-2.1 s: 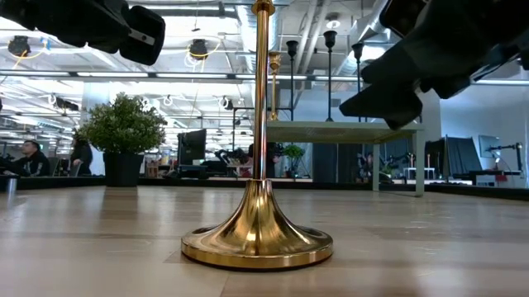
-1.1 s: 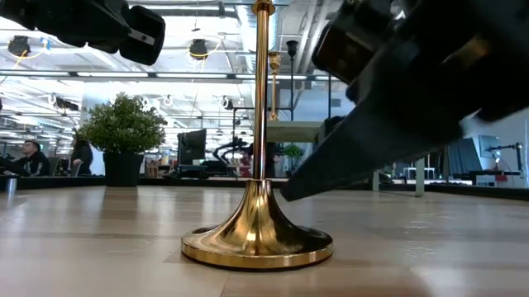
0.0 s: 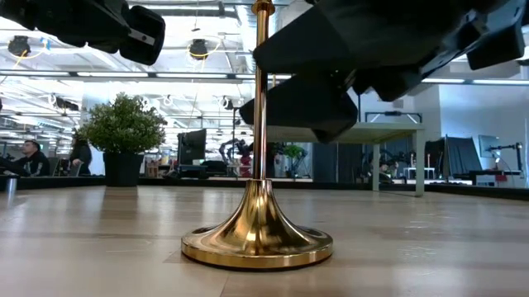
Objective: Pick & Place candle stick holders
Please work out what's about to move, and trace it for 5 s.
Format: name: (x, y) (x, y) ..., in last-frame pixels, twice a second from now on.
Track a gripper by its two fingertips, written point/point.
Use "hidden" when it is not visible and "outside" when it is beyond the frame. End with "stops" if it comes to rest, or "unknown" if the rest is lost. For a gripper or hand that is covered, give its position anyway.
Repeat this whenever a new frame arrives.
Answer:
gold candlestick holder: (260, 132) (273, 128) (287, 124) (301, 120) (351, 75) (386, 47) (395, 51) (397, 67) (393, 77) (387, 83) (387, 87)
robot's right gripper: (270, 61)/(251, 110) (260, 25)/(248, 60) (251, 33)/(248, 40) (270, 54)/(270, 55) (353, 9)/(353, 9) (377, 26)/(377, 26) (391, 43)/(391, 43) (392, 61)/(392, 61) (388, 71)/(388, 71) (381, 79)/(381, 79) (382, 87)/(382, 87)

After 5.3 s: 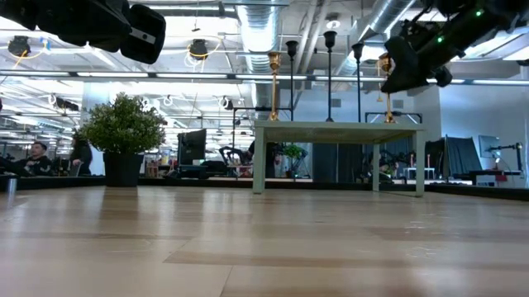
robot's left gripper: (122, 32)/(121, 31) (122, 32)/(121, 31) (122, 32)/(121, 31) (122, 32)/(121, 31) (122, 32)/(121, 31) (122, 32)/(121, 31) (122, 32)/(121, 31) (122, 32)/(121, 31) (123, 30)/(122, 30) (124, 26)/(123, 26) (130, 18)/(129, 18)
robot's right gripper: (381, 90)/(384, 91) (375, 87)/(388, 92) (378, 85)/(392, 95) (408, 62)/(414, 85) (426, 43)/(424, 77) (413, 34)/(408, 67) (411, 36)/(408, 67) (399, 60)/(399, 79) (390, 72)/(390, 73) (383, 61)/(383, 62) (381, 62)/(381, 62)

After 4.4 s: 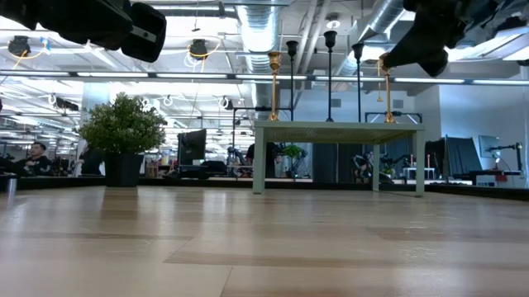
robot's left gripper: (124, 27)/(123, 27) (128, 17)/(127, 17) (98, 14)/(97, 13) (103, 5)/(102, 5) (94, 5)/(94, 4) (91, 4)/(90, 4) outside (113, 47)/(112, 47) (117, 48)/(117, 48) (143, 49)/(143, 48) (145, 77)/(144, 76)
robot's right gripper: (385, 64)/(385, 64) (382, 60)/(382, 61) (384, 56)/(384, 57) (400, 36)/(400, 37) (412, 17)/(412, 18) (428, 10)/(428, 11) (442, 9)/(441, 10) (424, 46)/(424, 47) (422, 51)/(421, 52) (422, 52)/(421, 53) (422, 62)/(422, 63)

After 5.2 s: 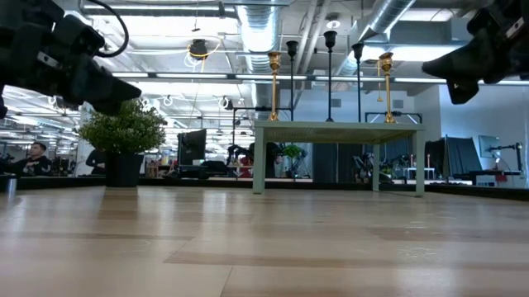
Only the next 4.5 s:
robot's left gripper: (139, 97)/(139, 96) (138, 107)/(138, 107) (138, 118)/(137, 118) stops
robot's right gripper: (423, 68)/(422, 69) (426, 85)/(425, 86) (430, 102)/(430, 102) stops

